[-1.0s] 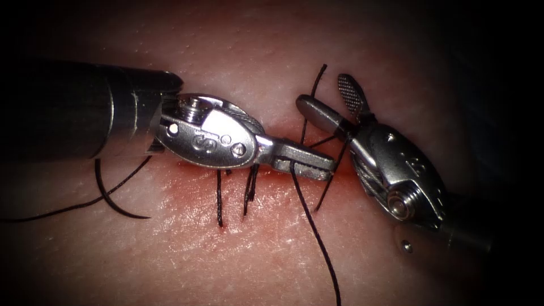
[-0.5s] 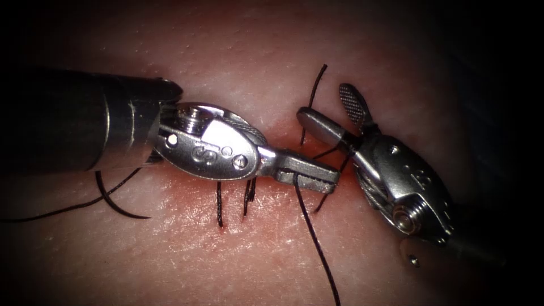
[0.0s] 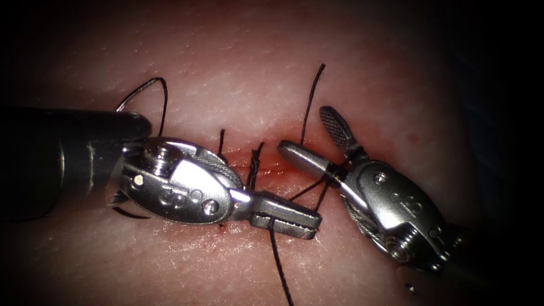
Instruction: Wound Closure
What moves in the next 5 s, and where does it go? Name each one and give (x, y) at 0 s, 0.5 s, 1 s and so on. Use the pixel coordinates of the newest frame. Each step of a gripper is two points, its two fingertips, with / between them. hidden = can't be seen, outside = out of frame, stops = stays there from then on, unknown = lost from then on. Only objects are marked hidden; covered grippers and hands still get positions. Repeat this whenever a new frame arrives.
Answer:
black suture thread: (287, 202) (275, 214) (261, 212) (247, 206) (234, 201) (264, 212) (264, 184) (272, 196) (264, 196) (257, 197) (267, 204)
left gripper: (321, 219)/(315, 235) (306, 244)/(298, 268) (283, 248)/(276, 271) (259, 247)/(253, 267) (235, 247)/(230, 263) (267, 202)/(260, 221) (275, 124)/(268, 142) (280, 139)/(272, 153) (268, 163)/(261, 176) (257, 187)/(249, 198) (266, 213)/(258, 226)
right gripper: (324, 108)/(280, 145) (285, 118)/(249, 165) (272, 117)/(239, 166) (266, 114)/(233, 162) (259, 111)/(228, 158) (244, 130)/(230, 184) (218, 170)/(217, 233) (218, 211)/(229, 259) (238, 181)/(247, 232) (258, 150)/(265, 204) (252, 142)/(257, 191)

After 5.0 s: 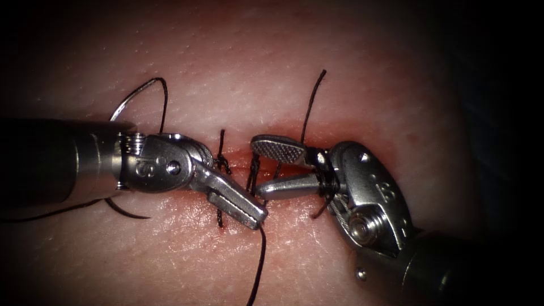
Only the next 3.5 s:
black suture thread: (267, 204) (275, 203) (295, 201) (307, 198) (313, 188) (317, 180) (319, 172) (313, 178)
left gripper: (266, 213)/(258, 226) (276, 215)/(269, 229) (296, 211)/(289, 225) (308, 202)/(303, 215) (314, 184)/(310, 196) (316, 170)/(313, 183) (318, 159)/(314, 172) (312, 168)/(309, 180)
right gripper: (252, 142)/(257, 191) (260, 129)/(250, 169) (288, 119)/(255, 160) (314, 107)/(279, 145) (324, 95)/(290, 127) (321, 86)/(286, 114) (317, 77)/(281, 103) (308, 74)/(294, 85)

